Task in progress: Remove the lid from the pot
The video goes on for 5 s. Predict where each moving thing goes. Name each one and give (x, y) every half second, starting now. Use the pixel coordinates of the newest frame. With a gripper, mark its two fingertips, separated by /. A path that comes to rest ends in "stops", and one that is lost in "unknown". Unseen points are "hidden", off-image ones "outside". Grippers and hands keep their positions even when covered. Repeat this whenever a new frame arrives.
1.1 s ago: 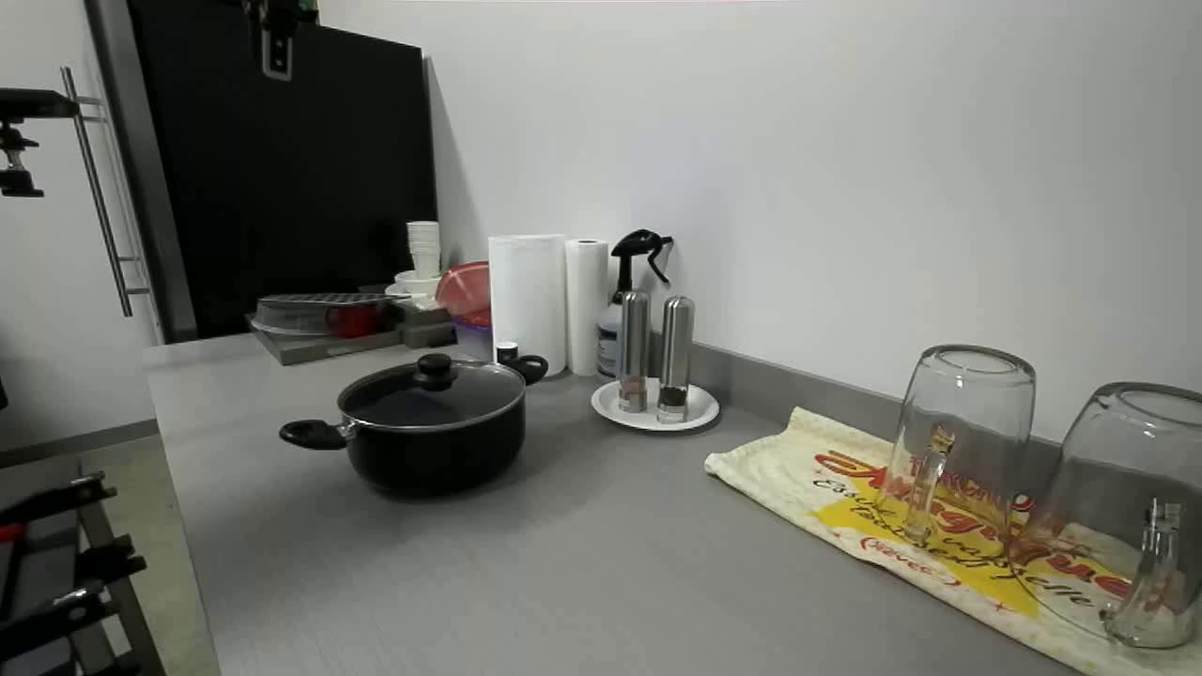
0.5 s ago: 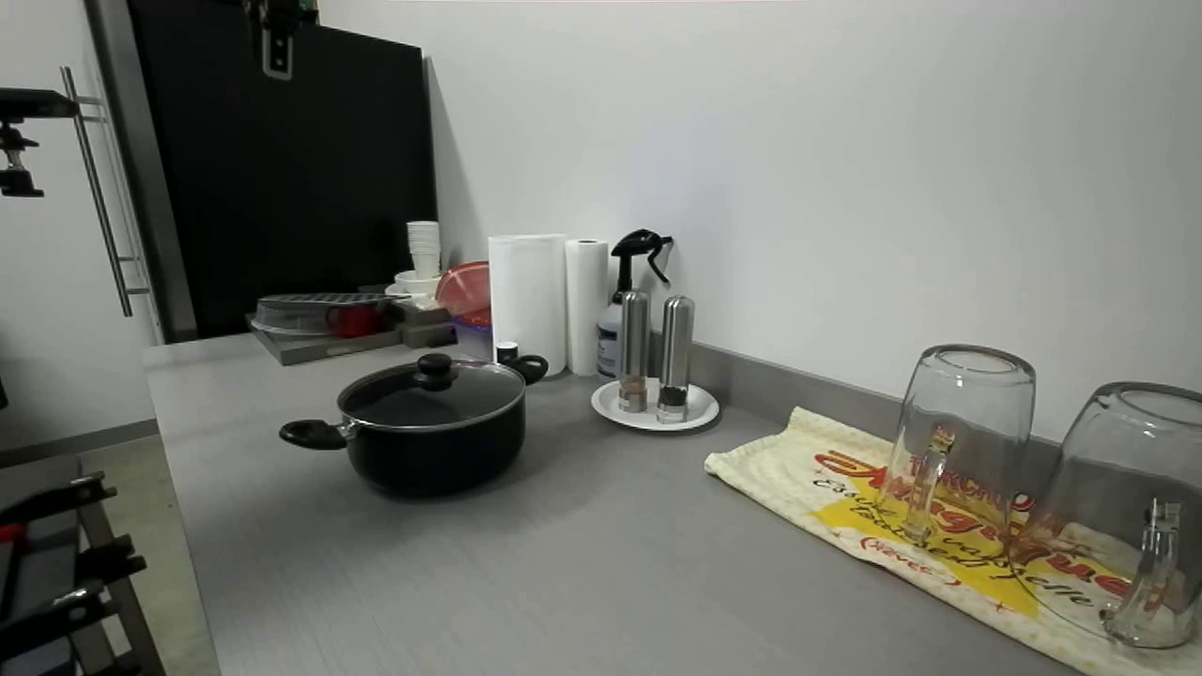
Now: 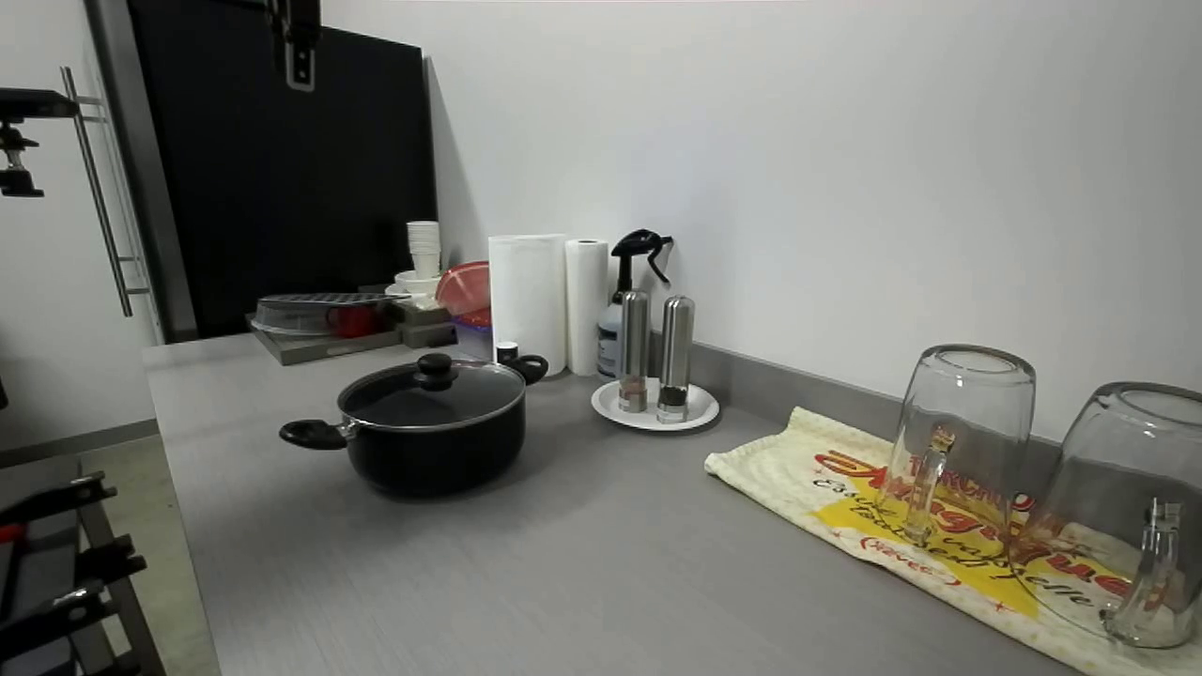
glass pot lid: (432, 392) (432, 392) (432, 392) (432, 392) (432, 392) (432, 392) (432, 392) (432, 392) (432, 392) (432, 392) (422, 369)
gripper: (304, 88)/(291, 77) (422, 163)/(405, 150) (433, 251)/(417, 238) (411, 300)/(398, 285) (434, 312)/(419, 297) (448, 331)/(434, 315) (445, 347)/(432, 332) (443, 358)/(431, 342) (436, 370)/(424, 354) (432, 374)/(426, 365) (439, 359)/(432, 350)

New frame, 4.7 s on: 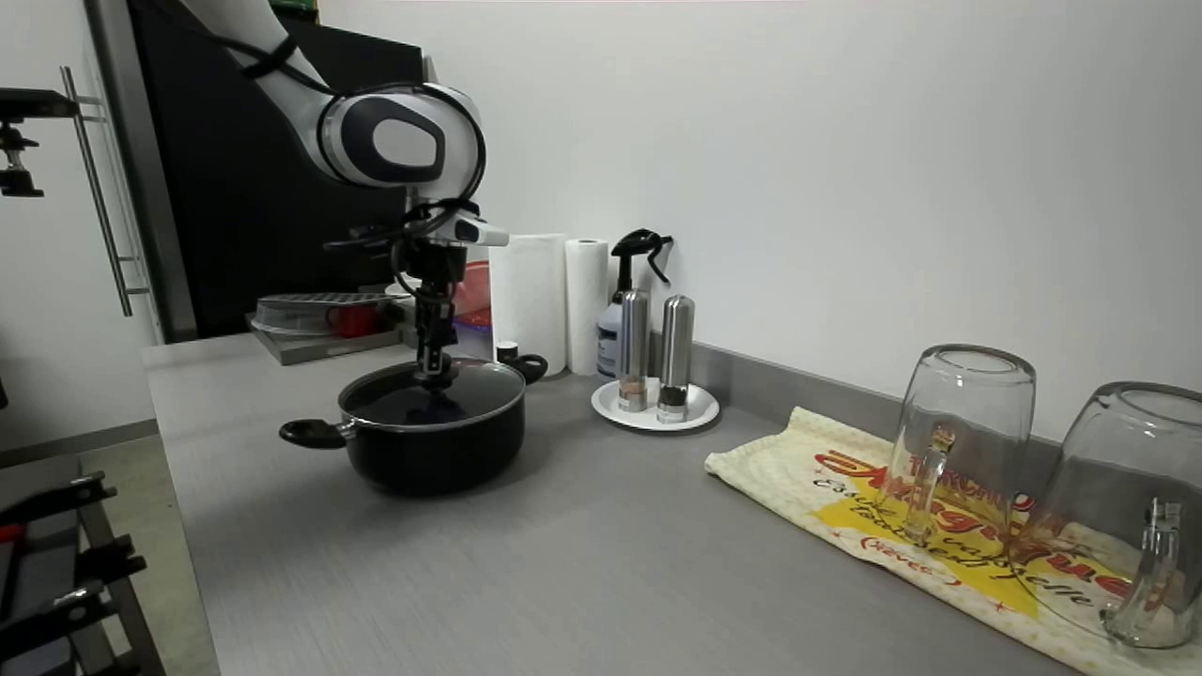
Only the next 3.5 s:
glass pot lid: (432, 392) (412, 349) (393, 305) (361, 303) (322, 329) (282, 355) (287, 366) (300, 384)
gripper: (433, 374)/(426, 364) (445, 328)/(437, 321) (416, 276)/(405, 271) (351, 261)/(337, 256) (309, 291)/(293, 286) (291, 335)/(276, 330) (293, 348)/(281, 342) (303, 365)/(293, 360)

